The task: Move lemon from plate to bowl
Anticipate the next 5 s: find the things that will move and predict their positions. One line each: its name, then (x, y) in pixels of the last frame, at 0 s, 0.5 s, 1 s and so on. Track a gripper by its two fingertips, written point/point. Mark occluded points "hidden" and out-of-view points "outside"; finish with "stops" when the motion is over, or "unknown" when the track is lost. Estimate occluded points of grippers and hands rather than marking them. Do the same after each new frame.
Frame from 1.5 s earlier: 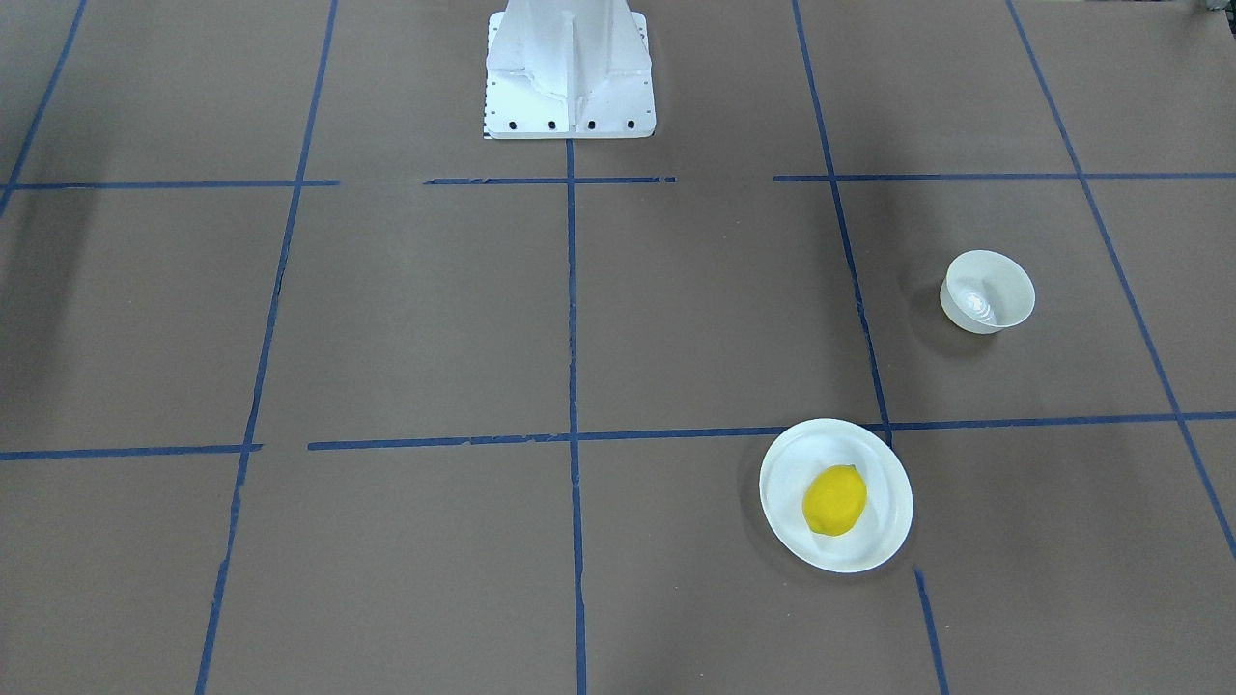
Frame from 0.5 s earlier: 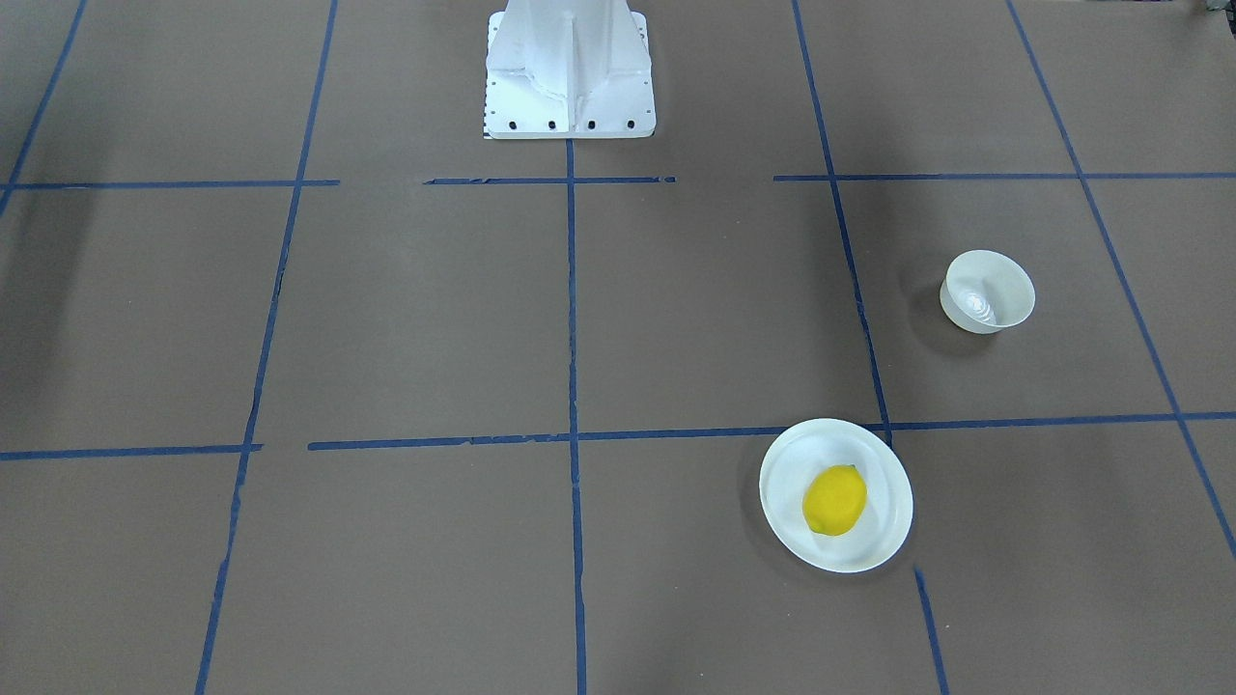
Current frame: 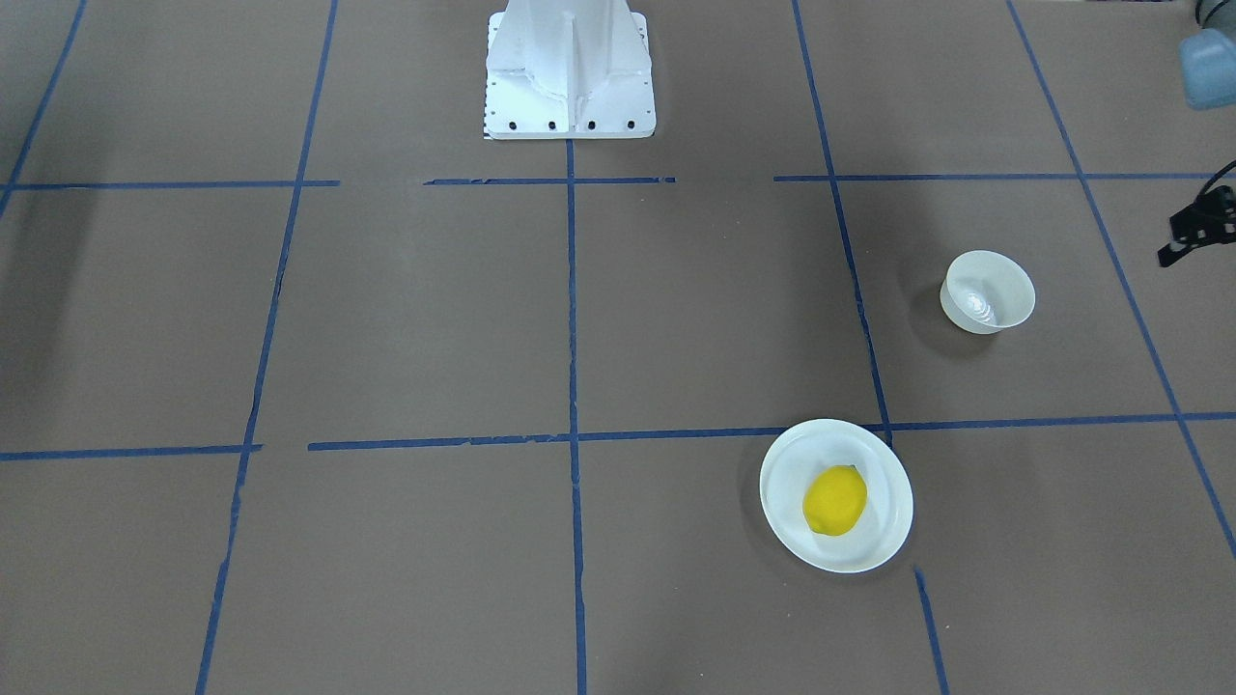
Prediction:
yellow lemon: (834, 500) (834, 500) (834, 500) (834, 500) (834, 500) (834, 500) (888, 438) (945, 373) (989, 321) (997, 309) (1005, 297)
black robot gripper: (1165, 261)/(1232, 266) (1049, 328)/(1114, 346) (934, 395)/(996, 426) (826, 458)/(886, 501) (815, 472)/(874, 512) (804, 486)/(862, 522) (858, 427)/(917, 454) (915, 363)/(976, 379) (960, 313)/(1022, 321) (968, 301)/(1029, 307) (976, 289)/(1036, 293)

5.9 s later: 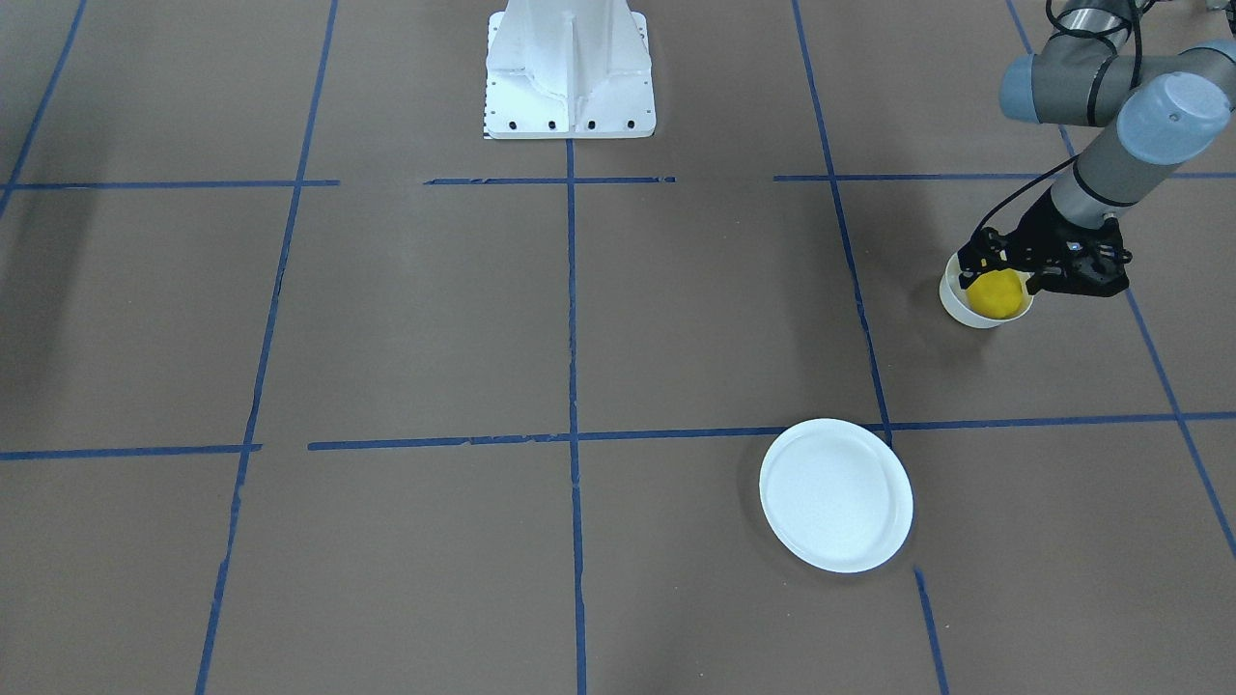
black robot gripper: (964, 282)/(1031, 290) (1063, 260)/(1134, 268) outside outside outside outside outside outside outside outside outside

